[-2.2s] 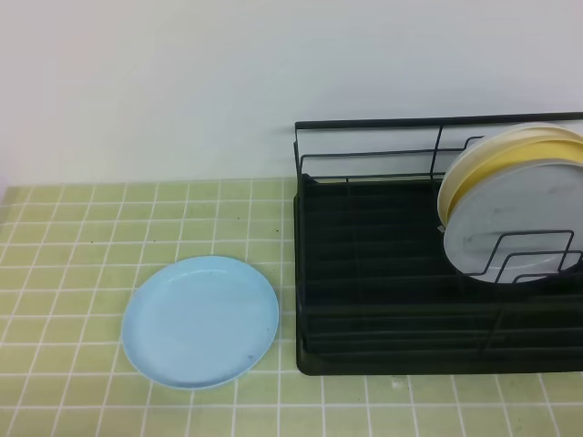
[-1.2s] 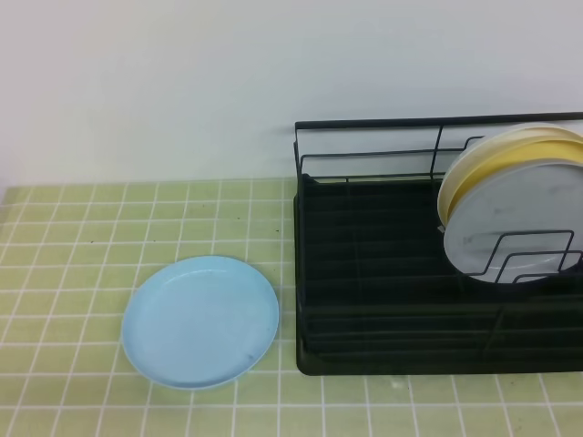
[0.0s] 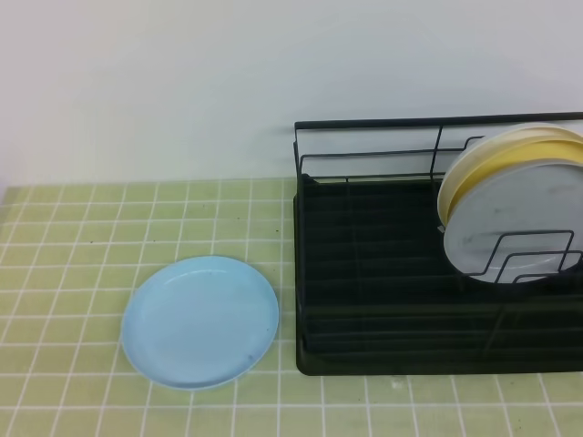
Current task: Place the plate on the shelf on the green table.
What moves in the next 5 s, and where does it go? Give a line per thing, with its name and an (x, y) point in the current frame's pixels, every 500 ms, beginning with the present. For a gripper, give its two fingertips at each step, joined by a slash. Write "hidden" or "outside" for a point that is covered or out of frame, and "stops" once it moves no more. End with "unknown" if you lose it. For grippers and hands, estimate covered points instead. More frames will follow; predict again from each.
light blue plate: (200, 321) (200, 321) (200, 321) (200, 321) (200, 321) (200, 321) (200, 321) (200, 321) (200, 321) (200, 321) (196, 264)
left gripper: outside outside outside (82, 280)/(73, 297) (108, 266)/(98, 288) (137, 265)/(123, 291) (158, 278)/(136, 305) (162, 278)/(139, 306) (163, 285)/(138, 312) (164, 287)/(142, 308) (149, 234)/(132, 246)

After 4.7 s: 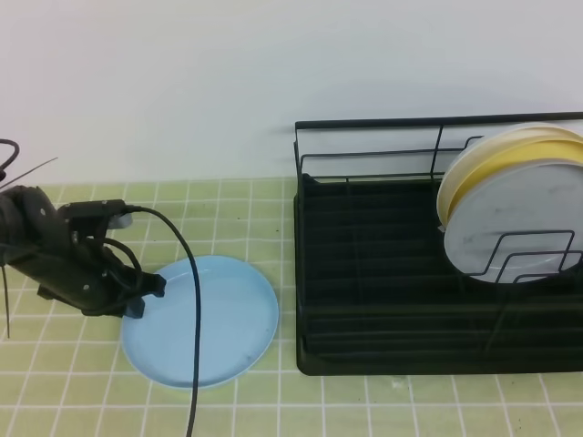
light blue plate: (200, 321) (192, 226) (247, 142) (373, 112) (464, 142) (534, 168) (581, 60) (581, 128) (550, 177) (549, 186) (551, 187)
left gripper: (164, 286)/(144, 302) (138, 200)/(123, 209) (163, 112)/(150, 115) (260, 63)/(246, 61) (355, 76)/(337, 69) (455, 91)/(424, 71) (379, 20)/(355, 7) (133, 104)/(118, 87) (45, 240)/(33, 228) (4, 250)/(0, 239) outside

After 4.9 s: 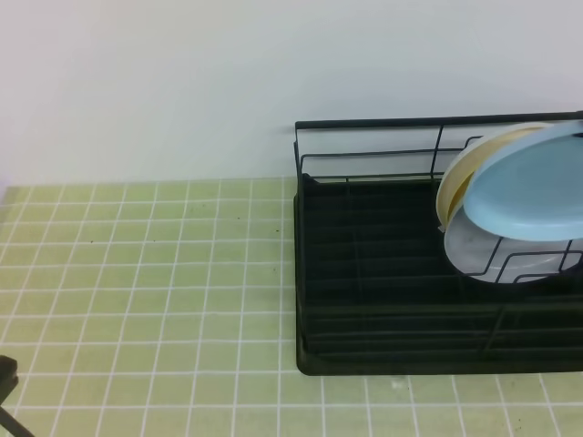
light blue plate: (554, 180) (542, 214) (532, 240) stops
right gripper: (573, 136)/(575, 121) (563, 158)/(566, 130) (561, 168)/(561, 129) (581, 135)/(573, 97) outside outside outside outside outside outside outside

